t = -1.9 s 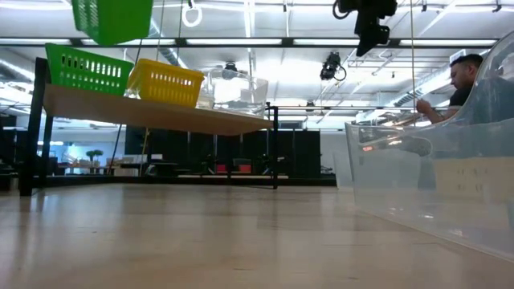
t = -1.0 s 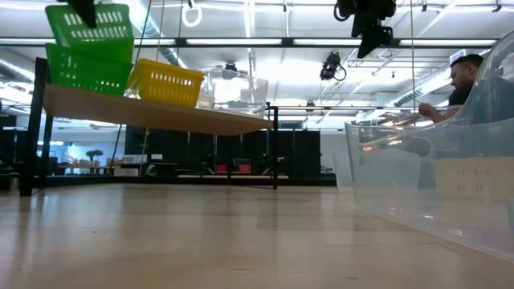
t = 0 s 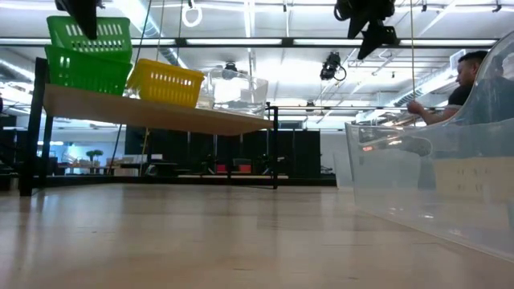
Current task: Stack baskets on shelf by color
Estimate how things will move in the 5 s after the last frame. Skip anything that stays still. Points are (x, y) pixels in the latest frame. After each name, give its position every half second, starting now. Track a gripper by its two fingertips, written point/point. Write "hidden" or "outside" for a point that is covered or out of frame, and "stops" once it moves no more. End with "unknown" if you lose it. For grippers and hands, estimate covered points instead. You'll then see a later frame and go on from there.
green slotted basket: (90, 51) (90, 55) (88, 67) stops
small clear plastic bin: (365, 162) (365, 162) (365, 162) (365, 162) (365, 162) (365, 162) (365, 162) (364, 162) (360, 150) (335, 88) (292, 16)
robot's left gripper: (96, 37)/(96, 37) (91, 37)/(92, 33) (91, 34)/(94, 27) outside outside outside outside outside outside outside outside
robot's right gripper: (349, 40)/(359, 59) (345, 39)/(356, 58) (351, 33)/(359, 55) (415, 54)/(421, 73) (491, 107)/(498, 119) (465, 120)/(474, 131) (381, 125)/(393, 129) (366, 156)/(374, 157) (380, 173)/(380, 173) (344, 97)/(344, 97) (299, 24)/(299, 24)

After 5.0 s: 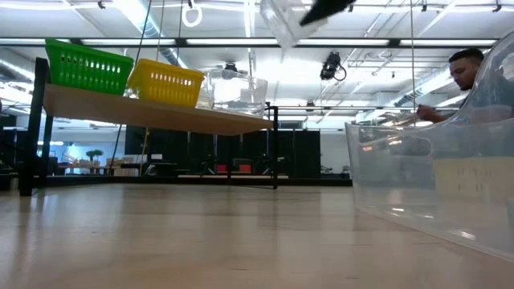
small clear plastic bin: (292, 16) (255, 27) (244, 36) (246, 46) (246, 57) (236, 70) (230, 80) (230, 84) stops
robot's left gripper: outside outside outside outside outside outside outside outside outside outside (189, 39)/(200, 40)
robot's right gripper: (299, 24)/(299, 24) (265, 42)/(265, 42) (260, 58)/(259, 57) (262, 66)/(260, 65) (262, 66)/(260, 65) (259, 61)/(255, 58) (261, 64)/(256, 60) (273, 32)/(274, 31) (308, 35)/(313, 47) (313, 28)/(319, 44) (315, 18)/(320, 36)

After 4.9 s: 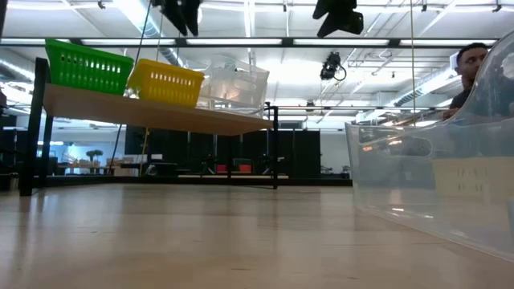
small clear plastic bin: (230, 84) (230, 84) (228, 84) (228, 84) (230, 84) (230, 74) (229, 53) (226, 59) (230, 75) stops
robot's left gripper: (187, 32)/(197, 32) (191, 57)/(199, 59) (188, 62)/(197, 60) (193, 65)/(201, 62) (198, 70)/(202, 68) (198, 70)/(199, 69) (200, 54)/(200, 54) (196, 63)/(196, 62) (200, 70)/(201, 69) (208, 59)/(209, 57) (233, 14)/(238, 1)
robot's right gripper: (315, 20)/(319, 37) (316, 17)/(321, 35) (317, 17)/(321, 35) (316, 17)/(322, 35) (316, 19)/(321, 36) (317, 19)/(320, 36) (317, 20)/(320, 36) (317, 19)/(320, 36) (317, 19)/(321, 36) (318, 20)/(322, 37) (341, 17)/(347, 33)

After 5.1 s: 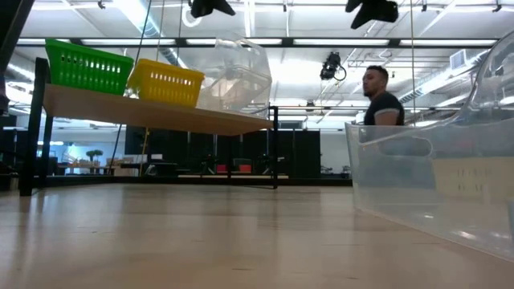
small clear plastic bin: (230, 76) (230, 76) (230, 76) (230, 76) (230, 76) (232, 75) (237, 75) (234, 77) (234, 83) stops
robot's left gripper: (234, 12)/outside (232, 12)/outside (231, 17)/outside (227, 35)/(240, 20) (236, 52)/(247, 41) (242, 42)/(243, 42) (236, 45)/(236, 45) (233, 51)/(235, 48) (232, 54)/(237, 48) outside outside
robot's right gripper: (347, 14)/(352, 29) outside/(368, 17) (370, 2)/(376, 23) (375, 3)/(380, 24) (383, 5)/(387, 26) (384, 7)/(391, 27) (384, 7)/(391, 27) (384, 7)/(391, 27) (385, 6)/(391, 27) (400, 14)/(405, 35) (477, 76)/(482, 92)

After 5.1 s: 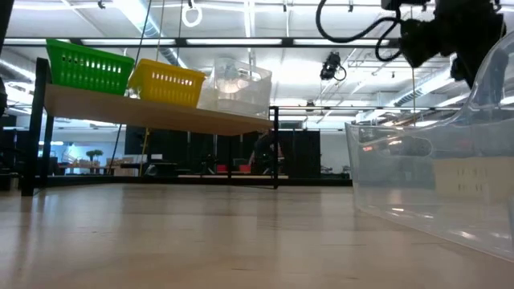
yellow slotted basket: (475, 178) (475, 178) (461, 177) (404, 136) (339, 63) (311, 25) (295, 2) hidden hidden (235, 0) (217, 0)
robot's right gripper: (483, 87)/(488, 104) (471, 146)/(484, 149) (458, 170)/(466, 174) (410, 142)/(410, 144) outside outside outside outside outside outside outside

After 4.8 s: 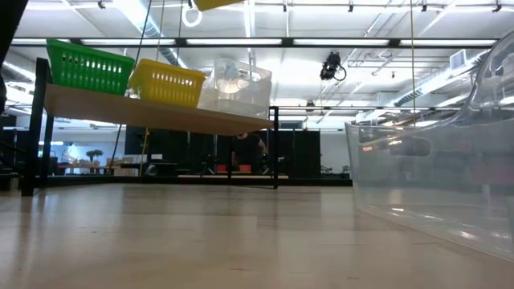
yellow slotted basket: (217, 0) hidden hidden hidden (171, 51) (167, 53) (163, 55) (163, 55) (166, 62) stops
robot's left gripper: outside outside outside (133, 6)/(132, 5) (148, 53)/(147, 53) (148, 55)/(141, 55) (151, 56)/(140, 56) (153, 53)/(139, 54) (161, 51)/(137, 53) (164, 44)/(140, 49) (164, 24)/(140, 24)
robot's right gripper: outside outside outside/(322, 7) outside/(326, 14) stops

